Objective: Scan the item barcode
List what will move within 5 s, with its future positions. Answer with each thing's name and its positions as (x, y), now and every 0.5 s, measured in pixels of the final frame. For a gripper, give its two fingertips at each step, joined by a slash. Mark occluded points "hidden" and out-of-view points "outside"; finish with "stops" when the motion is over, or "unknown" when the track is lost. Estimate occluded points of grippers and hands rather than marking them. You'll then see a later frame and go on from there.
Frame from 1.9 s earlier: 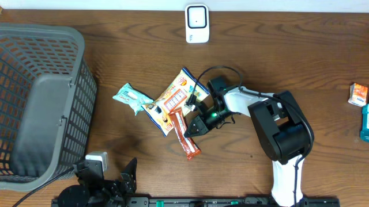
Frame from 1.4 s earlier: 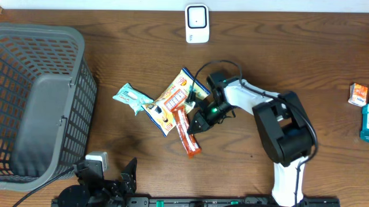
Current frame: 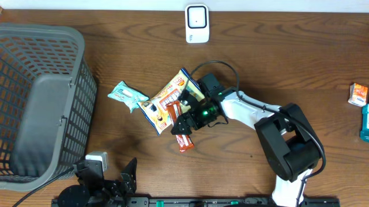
red snack bar: (180, 126) (181, 126) (184, 124) (190, 117) (196, 108) (203, 100) (208, 84) (225, 62) (236, 49) (232, 40) (226, 25)
robot's right gripper: (173, 134)/(186, 128) (175, 142)/(191, 140) (187, 140)/(187, 140) (191, 130)/(191, 130) (205, 134)/(205, 133) (216, 134)/(216, 134) (217, 92)/(217, 92) (241, 68)/(241, 68) (243, 62)/(243, 62) (240, 49)/(240, 49) (240, 31)/(240, 31)

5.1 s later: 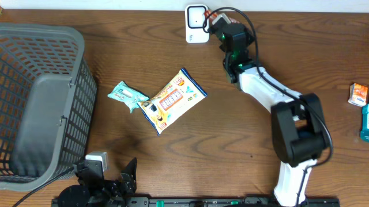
red snack bar: (224, 21) (221, 11) (214, 9) (209, 19) (210, 20) hidden hidden hidden hidden (367, 75) (367, 75)
robot's right gripper: (240, 26)/(240, 26) (235, 13)/(235, 13) (229, 10)/(229, 10) (220, 25)/(220, 25) (222, 27)/(222, 27) (277, 3)/(277, 3) (356, 39)/(356, 39) (359, 77)/outside outside outside/(364, 13) (219, 45)/(251, 44)

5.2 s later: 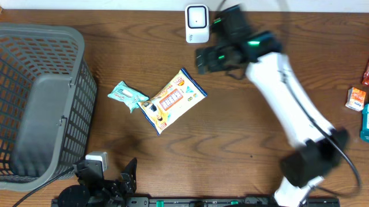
yellow snack bag with blue edges: (172, 101) (172, 101) (172, 102) (171, 101) (183, 100) (191, 108) (189, 114) (187, 115) (185, 117) (195, 122) (221, 132)
robot's right gripper: (193, 66)/(222, 63) (164, 66)/(189, 77) (152, 87)/(174, 98) (164, 95)/(171, 98) (177, 91)/(177, 91) (202, 98)/(202, 98) (208, 103)/(220, 105) (187, 107)/(210, 123) (186, 107)/(200, 124) (211, 129)/(211, 129) (225, 139)/(225, 139)

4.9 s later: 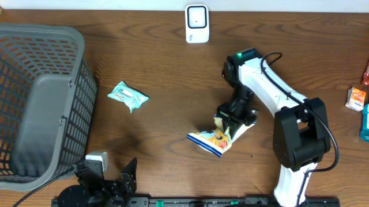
yellow snack bag with blue edges: (223, 133) (212, 126) (211, 106) (217, 109) (217, 109) (215, 108) (204, 117) (197, 122) (191, 126) stops
robot's right gripper: (229, 139)/(229, 139) (219, 132)/(219, 132) (218, 104)/(218, 104) (211, 106)/(232, 93) (197, 123)/(214, 104) (215, 114)/(218, 111) (201, 126)/(201, 126) (187, 129)/(187, 129) (188, 134)/(188, 134) (186, 130)/(186, 130) (185, 134)/(185, 134)

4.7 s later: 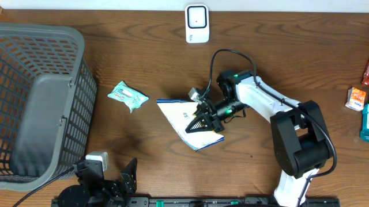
yellow snack bag with blue edges: (189, 123) (193, 128) (214, 84) (231, 42) (234, 13) hidden hidden hidden (346, 83) stops
robot's right gripper: (186, 130)/(186, 130) (188, 133)/(188, 133) (221, 86)/(221, 86) (229, 51)/(229, 51) (217, 11)/(217, 10) (217, 22)/(217, 22) (271, 21)/(271, 21) (333, 69)/(344, 69) (341, 34)/outside (206, 47)/(227, 42) (145, 97)/(162, 78)

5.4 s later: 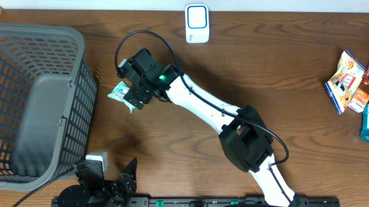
small teal packet: (128, 96) hidden hidden hidden (175, 110) (176, 111) (176, 112) (184, 114) (187, 109) (201, 71) (180, 12)
robot's right gripper: (128, 99)/(143, 77) (123, 110)/(134, 89) (136, 95)/(138, 91) (154, 110)/(155, 110) (171, 112)/(171, 112) (165, 110)/(166, 110) (171, 111)/(171, 111) (179, 114)/(179, 114) (182, 110)/(183, 110) (197, 67)/(197, 67) (182, 17)/(182, 17)

